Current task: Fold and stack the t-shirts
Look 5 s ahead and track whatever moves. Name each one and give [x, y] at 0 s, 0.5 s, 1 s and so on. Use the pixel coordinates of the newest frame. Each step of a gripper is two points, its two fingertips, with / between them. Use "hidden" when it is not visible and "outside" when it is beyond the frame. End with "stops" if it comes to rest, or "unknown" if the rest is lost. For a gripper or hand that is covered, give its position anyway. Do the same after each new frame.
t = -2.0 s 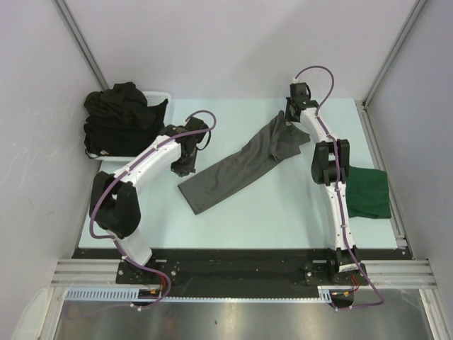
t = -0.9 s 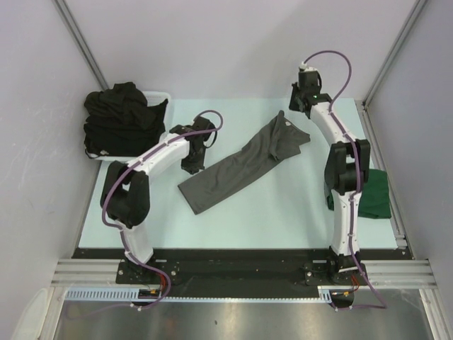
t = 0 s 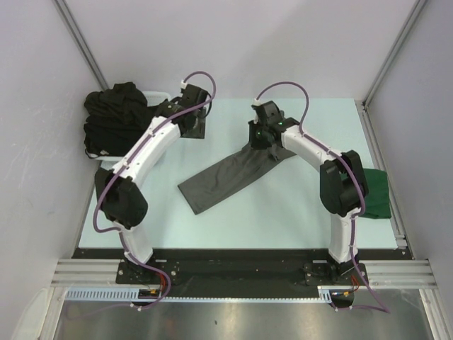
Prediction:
gray t-shirt: [244, 164] [244, 164] [244, 164] [244, 164] [244, 164] [244, 164] [248, 167] [251, 170] [253, 173] [254, 175] [255, 176]
robot's left gripper: [179, 134]/[196, 135] [166, 133]/[184, 132] [163, 139]/[182, 139] [162, 140]/[181, 139] [162, 140]/[181, 139] [162, 140]/[181, 139] [165, 140]/[183, 139] [166, 139]/[184, 138] [171, 134]/[188, 133] [179, 133]/[196, 132] [201, 134]/[213, 133]
robot's right gripper: [248, 149]/[250, 149] [223, 170]/[224, 170] [211, 174]/[211, 174] [212, 184]/[212, 184] [215, 188]/[215, 188] [215, 189]/[215, 189] [225, 194]/[225, 194] [232, 198]/[232, 198] [247, 209]/[247, 209] [249, 203]/[249, 203] [258, 165]/[259, 165]

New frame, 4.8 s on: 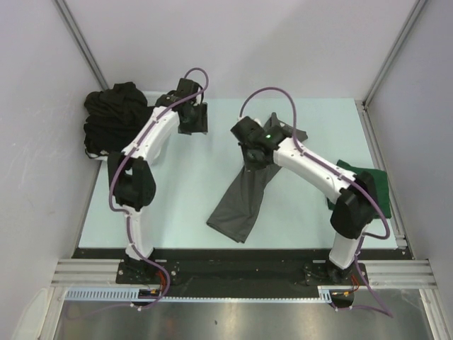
robot's left gripper: [193, 134]/[206, 133] [239, 140]/[246, 139] [272, 153]/[272, 153] [266, 159]/[266, 159] [262, 157]/[262, 157] [261, 160]/[261, 160] [267, 151]/[270, 152] [229, 161]/[236, 163] [211, 146]/[220, 147] [207, 154]/[217, 154] [204, 158]/[214, 159]
robot's right gripper: [253, 169]/[254, 169] [272, 164]/[273, 164] [276, 164]/[277, 164] [281, 162]/[282, 162] [283, 161]/[283, 161] [288, 153]/[288, 153] [294, 143]/[296, 142] [295, 133]/[297, 133] [297, 132]/[297, 132] [292, 132]/[292, 132] [287, 126]/[287, 126]

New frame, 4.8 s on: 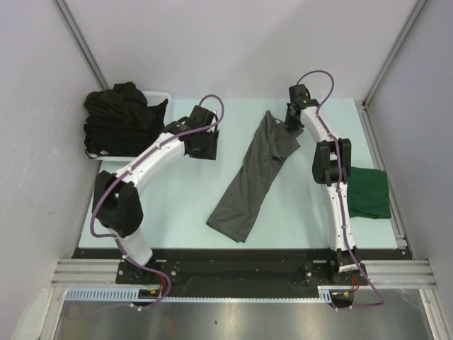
robot's left gripper: [205, 157]/[215, 158] [201, 161]/[211, 162] [199, 166]/[210, 167] [199, 167]/[210, 168] [199, 167]/[210, 169] [199, 167]/[210, 169] [198, 151]/[209, 153] [191, 145]/[202, 145] [165, 141]/[177, 140] [169, 147]/[181, 146] [169, 149]/[181, 148]
robot's right gripper: [290, 129]/[290, 129] [281, 124]/[281, 124] [263, 121]/[263, 121] [264, 120]/[264, 120] [276, 118]/[276, 118] [278, 118]/[281, 118] [271, 129]/[274, 129] [254, 186]/[261, 185] [240, 213]/[247, 210] [234, 215]/[234, 215] [230, 209]/[230, 209]

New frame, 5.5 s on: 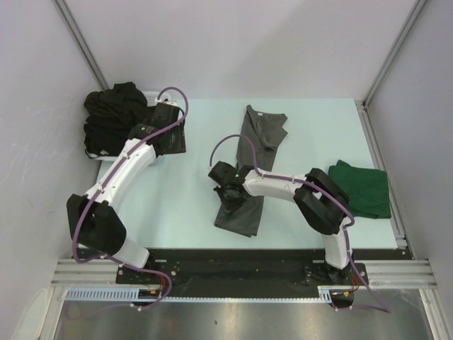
gray t-shirt: [251, 171] [254, 174] [257, 176] stops
robot's left gripper: [169, 150]/[181, 149] [171, 148]/[182, 147] [172, 148]/[183, 148] [173, 148]/[184, 148] [178, 152]/[191, 151] [186, 171]/[198, 170] [204, 191]/[213, 191] [215, 216]/[224, 218] [219, 228]/[229, 230] [225, 231]/[235, 234] [231, 236]/[241, 240]
robot's right gripper: [230, 213]/[230, 213] [239, 221]/[239, 221] [247, 223]/[247, 223] [256, 226]/[256, 226] [250, 205]/[252, 204] [263, 204]/[268, 203] [274, 217]/[279, 216] [276, 226]/[282, 225] [274, 232]/[281, 231] [279, 238]/[286, 237] [283, 240]/[290, 239]

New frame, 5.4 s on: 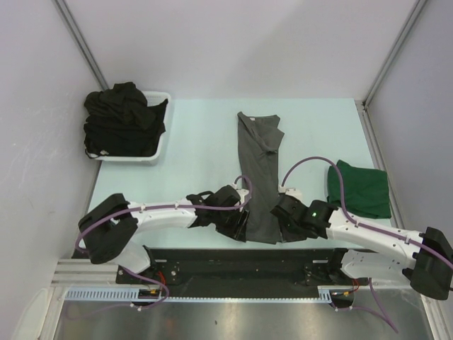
robot's left gripper: [236, 236]/[246, 240] [238, 236]/[248, 241] [237, 238]/[248, 243] [238, 237]/[248, 242] [241, 238]/[246, 240] [241, 240]/[241, 241] [242, 238]/[242, 238] [247, 233]/[247, 233] [250, 228]/[250, 228] [252, 224]/[252, 224] [253, 222]/[253, 222]
robot's right gripper: [282, 239]/[289, 238] [284, 239]/[291, 238] [282, 236]/[289, 235] [282, 236]/[289, 235] [282, 236]/[289, 235] [280, 235]/[287, 234] [277, 235]/[284, 234] [278, 236]/[285, 235] [280, 237]/[287, 236] [278, 235]/[285, 235] [273, 226]/[281, 227]

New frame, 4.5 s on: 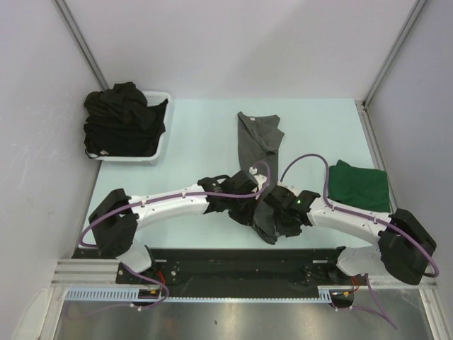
robot's left gripper: [252, 224]/[252, 224] [253, 222]/[253, 222] [252, 223]/[252, 223] [256, 218]/[256, 218] [259, 210]/[259, 210] [256, 208]/[256, 208] [254, 205]/[254, 205] stops
robot's right gripper: [278, 235]/[285, 235] [273, 226]/[281, 227] [277, 226]/[285, 228] [283, 221]/[292, 224] [285, 220]/[293, 223] [279, 213]/[287, 219] [280, 212]/[294, 229] [275, 218]/[287, 238] [271, 211]/[277, 233] [266, 211]/[269, 229] [270, 216]/[271, 224]

